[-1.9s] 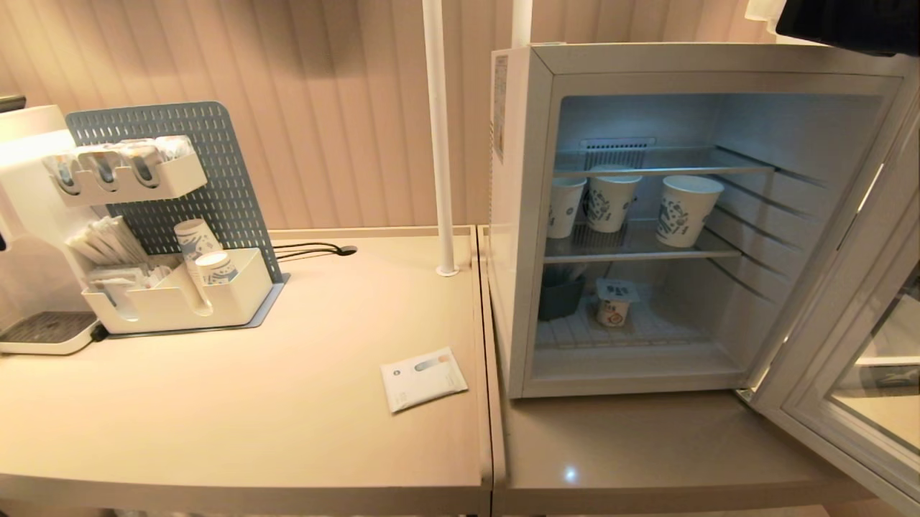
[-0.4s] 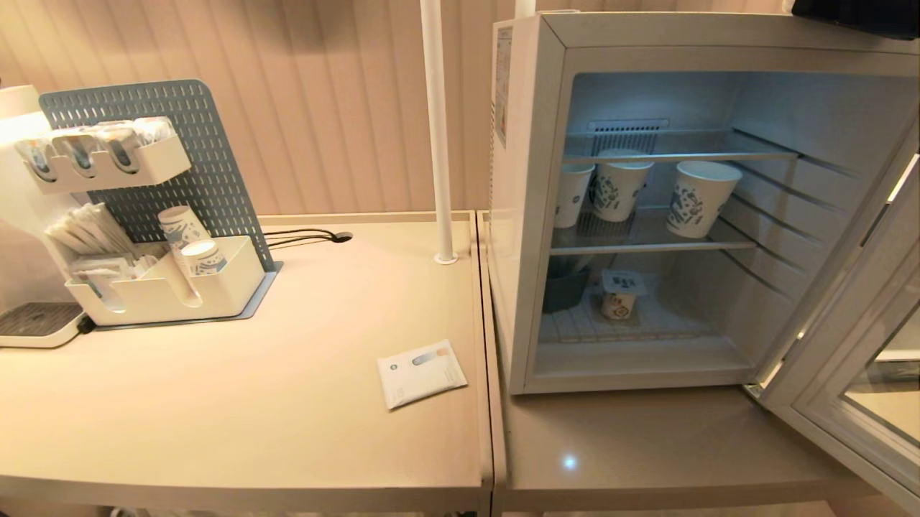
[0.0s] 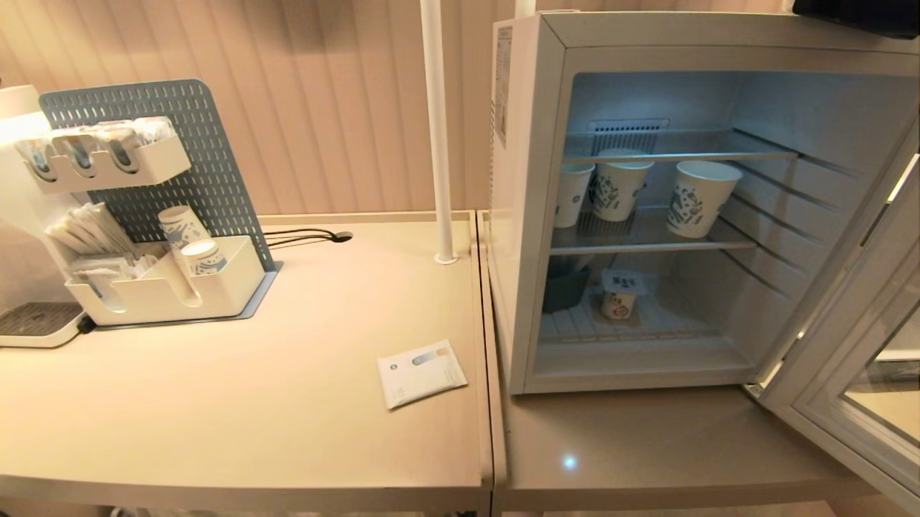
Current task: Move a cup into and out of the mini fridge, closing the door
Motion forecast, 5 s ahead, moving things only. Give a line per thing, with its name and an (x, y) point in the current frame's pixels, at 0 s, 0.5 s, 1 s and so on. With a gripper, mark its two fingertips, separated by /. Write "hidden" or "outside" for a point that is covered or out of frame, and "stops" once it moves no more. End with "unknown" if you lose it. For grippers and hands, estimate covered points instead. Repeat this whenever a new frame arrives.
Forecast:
robot's right gripper: (741, 34)/(775, 38) (749, 19)/(783, 24) (745, 25)/(778, 29) (741, 40)/(774, 44) (742, 52)/(776, 56) (744, 52)/(777, 56) (742, 53)/(775, 57) (736, 57)/(769, 61) (735, 60)/(768, 62) (738, 56)/(771, 59) (730, 61)/(783, 63)

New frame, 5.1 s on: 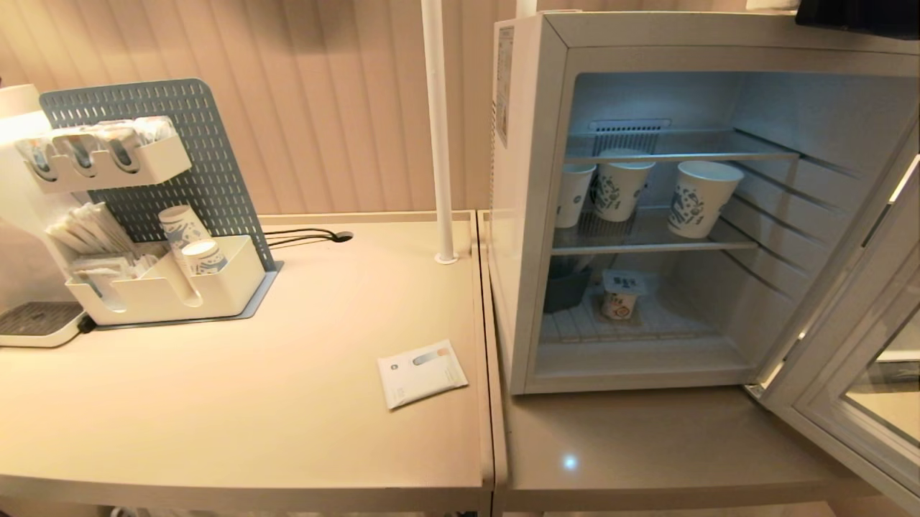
robot's right gripper: (727, 60)/(784, 63) (726, 53)/(803, 57) (752, 47)/(839, 53) (767, 52)/(858, 56) (787, 46)/(882, 52) (831, 41)/outside outside (794, 0)/outside outside stops

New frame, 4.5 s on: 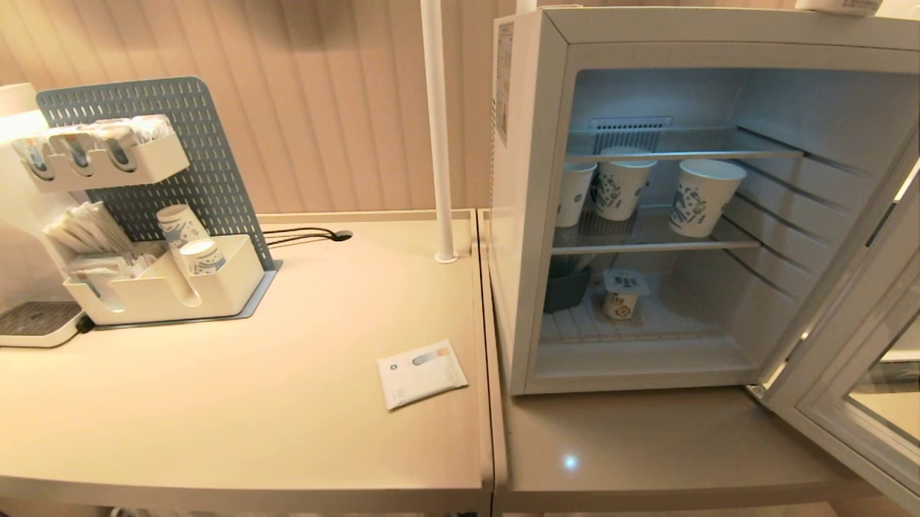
robot's right gripper: outside outside outside outside outside outside outside (743, 445)/(744, 444) (670, 389)/(700, 383) (641, 347)/(693, 341) (614, 347)/(672, 340)

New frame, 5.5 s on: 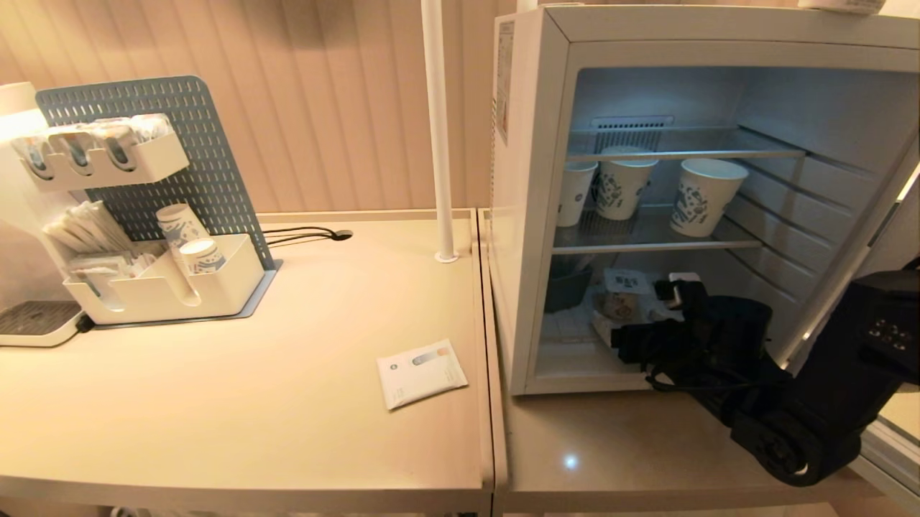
small white yogurt cup: (624, 294) (624, 294) (624, 293) (672, 289) (721, 284) (753, 281) hidden hidden hidden hidden hidden
robot's right gripper: (599, 328)/(658, 324) (600, 318)/(658, 316) (600, 312)/(656, 310) (624, 309)/(641, 309) (654, 317)/(672, 316) (772, 294)/(800, 295) outside outside outside outside outside

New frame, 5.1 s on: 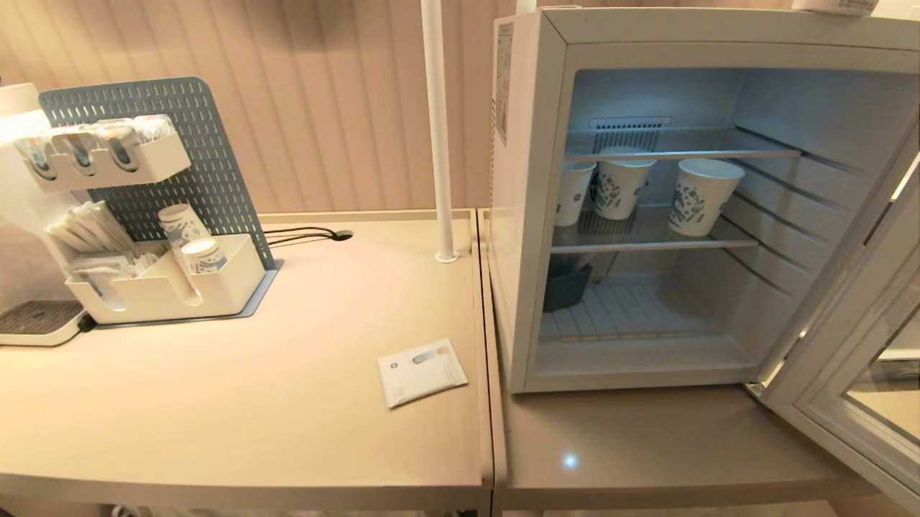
small white yogurt cup: hidden hidden hidden hidden hidden hidden hidden hidden (798, 402) (666, 341) (625, 327)
robot's right gripper: outside outside outside outside outside outside outside outside (760, 428)/(779, 425) (642, 348)/(658, 347) (610, 354)/(626, 354)

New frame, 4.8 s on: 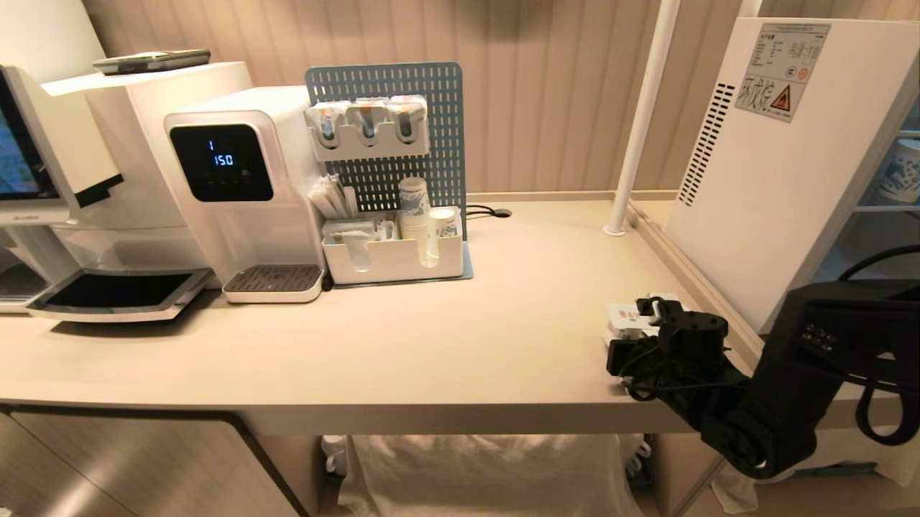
small white yogurt cup: (630, 327) (620, 326) (620, 326) (620, 326) (620, 326) (618, 324) (613, 316) (607, 308) (590, 303) (543, 304) (510, 306)
robot's right gripper: (616, 348)/(631, 348) (608, 362)/(634, 361) (615, 358)/(660, 356) (664, 340)/(707, 338) (907, 303)/(909, 303) outside outside outside stops

